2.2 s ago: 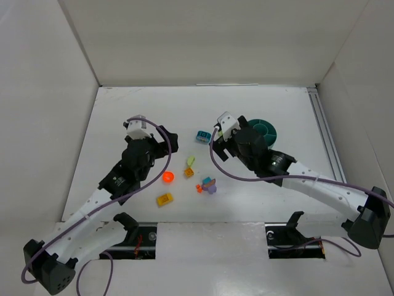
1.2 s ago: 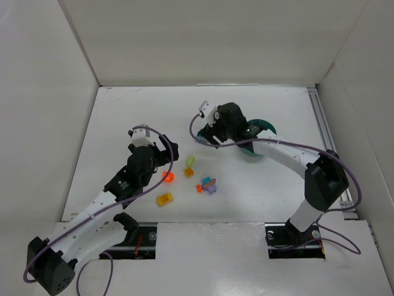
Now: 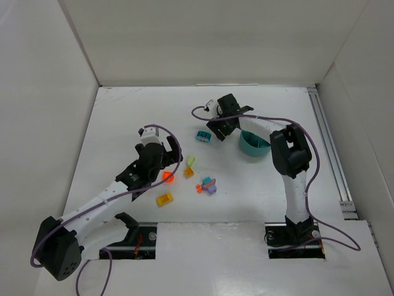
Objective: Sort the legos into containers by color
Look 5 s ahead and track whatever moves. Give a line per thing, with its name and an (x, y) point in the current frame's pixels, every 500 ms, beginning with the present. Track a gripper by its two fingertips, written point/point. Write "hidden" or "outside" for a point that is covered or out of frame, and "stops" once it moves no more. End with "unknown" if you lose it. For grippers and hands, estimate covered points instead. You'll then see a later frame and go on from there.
lime green lego brick: (222, 131) hidden hidden hidden hidden hidden hidden hidden (251, 144) stops
robot's left gripper: (159, 153)/(180, 148) (160, 154)/(181, 150) (161, 153)/(182, 149) (163, 153)/(183, 150) (163, 154)/(184, 150) (167, 158)/(188, 155) (179, 160)/(197, 161) (189, 159)/(195, 160) (197, 156)/(201, 157) (229, 129)/(233, 131) (249, 134)/(253, 136)
robot's right gripper: (219, 138)/(228, 128) (220, 133)/(224, 129) (230, 123)/(235, 117) (242, 133)/(248, 128) (247, 132)/(254, 127) (246, 134)/(257, 125) (252, 138)/(265, 128) (260, 142)/(274, 132) (264, 146)/(283, 135) (287, 145)/(312, 142) (289, 149)/(314, 146)

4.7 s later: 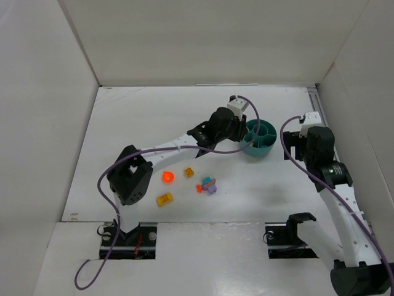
robot's left gripper: (243, 129)/(246, 131) (250, 133)/(254, 135) (247, 130)/(255, 133) (233, 132)/(254, 138) (180, 149)/(201, 146) (157, 165)/(175, 154) (151, 170)/(169, 158) (151, 170)/(168, 157) (152, 169)/(169, 157) (157, 163)/(177, 152) (163, 149)/(182, 140)
robot's right gripper: (289, 146)/(314, 144) (287, 149)/(312, 145) (286, 150)/(310, 145) (283, 152)/(306, 145) (240, 164)/(254, 147) (195, 180)/(204, 163) (185, 181)/(194, 168) (184, 175)/(189, 169) (189, 170)/(194, 164) (238, 126)/(244, 121) (249, 124)/(255, 120)

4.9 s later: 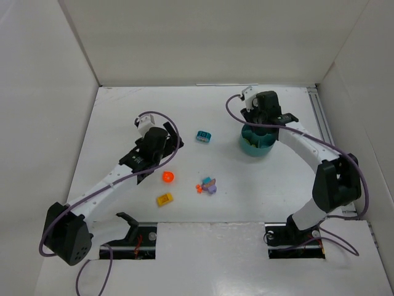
long yellow lego brick: (164, 199) (164, 199) (164, 199) (165, 199) hidden (182, 199) (184, 198) (185, 198) hidden hidden hidden
robot's left gripper: (161, 148)/(180, 138) (163, 150)/(183, 141) (159, 161)/(179, 152) (155, 198)/(173, 185) (169, 199)/(188, 191) (172, 201)/(193, 197) (176, 197)/(193, 198) (185, 193)/(192, 194) (207, 134)/(214, 134) (246, 108)/(252, 109) (252, 113)/(258, 114)
robot's right gripper: (249, 123)/(255, 119) (247, 125)/(254, 120) (245, 126)/(257, 117) (239, 127)/(252, 115) (239, 129)/(252, 117) (240, 131)/(253, 118) (243, 132)/(256, 120) (246, 132)/(259, 120) (281, 129)/(305, 124) (299, 138)/(325, 138) (300, 138)/(326, 138)

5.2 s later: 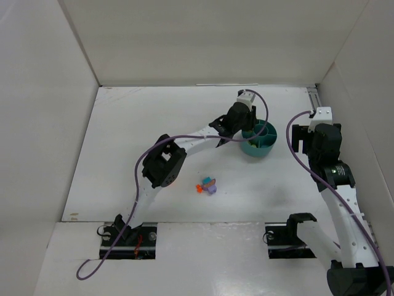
robot's left gripper: (250, 119)/(256, 121) (246, 111)/(261, 114) (175, 128)/(196, 121) (145, 172)/(161, 158) (140, 176)/(157, 161) (133, 180)/(147, 163) (133, 180)/(144, 161) (132, 180)/(144, 161) (132, 179)/(144, 161) (140, 170)/(155, 154) (149, 158)/(166, 142)
robot's right gripper: (300, 138)/(326, 138) (298, 138)/(324, 136) (234, 153)/(248, 135) (201, 175)/(207, 156) (179, 180)/(182, 162) (166, 182)/(167, 164) (167, 182)/(168, 167) (166, 181)/(166, 170) (170, 174)/(171, 163) (238, 117)/(247, 110) (272, 121)/(283, 116)

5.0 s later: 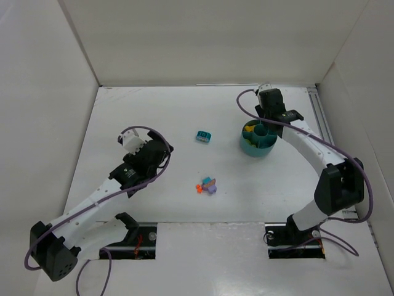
robot's left gripper: (149, 158)/(166, 142) (148, 154)/(165, 138) (150, 154)/(167, 139) (151, 155)/(168, 140) (153, 155)/(170, 141) (152, 163)/(170, 150) (146, 173)/(163, 159) stops
robot's right gripper: (272, 121)/(283, 116) (270, 117)/(279, 113) (261, 116)/(270, 110) (261, 121)/(270, 115) (262, 122)/(273, 114) (208, 174)/(210, 158) (198, 190)/(198, 177) (195, 189)/(195, 175) (194, 195)/(193, 180) (197, 202)/(195, 189) (196, 201)/(194, 192)

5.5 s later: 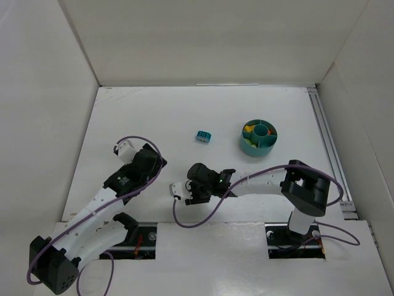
robot's left gripper: (145, 174)/(161, 159) (144, 174)/(161, 159) (145, 173)/(162, 158) (145, 173)/(162, 158) (145, 172)/(162, 158) (145, 172)/(162, 158) (145, 172)/(163, 157) (150, 166)/(169, 155) (159, 159)/(179, 152) (165, 159)/(186, 155) (160, 161)/(181, 155)
robot's right gripper: (194, 200)/(193, 193) (198, 203)/(197, 194) (194, 201)/(194, 192) (199, 202)/(199, 195) (195, 202)/(195, 195) (196, 202)/(196, 195) (198, 201)/(198, 197) (227, 143)/(229, 140) (274, 119)/(277, 118) (269, 125)/(274, 122) (243, 128)/(251, 119)

